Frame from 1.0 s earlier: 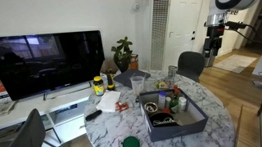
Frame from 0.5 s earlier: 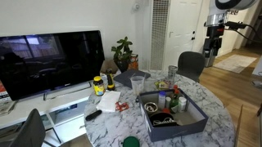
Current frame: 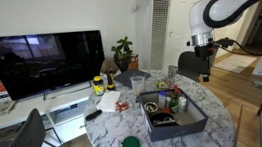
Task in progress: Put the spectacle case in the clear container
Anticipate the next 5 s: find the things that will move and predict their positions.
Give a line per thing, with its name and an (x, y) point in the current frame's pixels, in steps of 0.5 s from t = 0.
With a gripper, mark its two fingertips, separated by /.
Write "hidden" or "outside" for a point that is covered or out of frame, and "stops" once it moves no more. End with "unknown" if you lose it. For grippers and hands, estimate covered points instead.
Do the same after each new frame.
black spectacle case: (163, 121) (163, 121) (163, 121) (163, 121) (163, 121) (163, 121) (163, 121) (163, 122) (163, 119) (164, 111) (162, 91)
gripper: (208, 76)/(207, 82) (204, 82)/(206, 90) (178, 100)/(184, 113) (167, 109)/(172, 122) (164, 108)/(168, 120) (162, 106)/(165, 116) (163, 112)/(164, 116) (162, 111)/(163, 117) (162, 113)/(163, 116) (165, 104)/(165, 105) (168, 80)/(168, 81)

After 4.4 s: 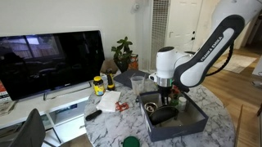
black spectacle case: (164, 115) (163, 95) (161, 75) (161, 58) (165, 56) (165, 63) (163, 69) (158, 69) (154, 70) (151, 71) (149, 73)
gripper: (164, 108)/(164, 108) (167, 84)/(167, 85) (165, 79)/(165, 79) (167, 54)/(167, 55) (168, 52)/(168, 52) (170, 55)/(170, 55) (167, 68)/(167, 69) (165, 70)/(165, 71) (158, 67)/(158, 68) (157, 68)/(156, 69) (154, 72)/(154, 72)

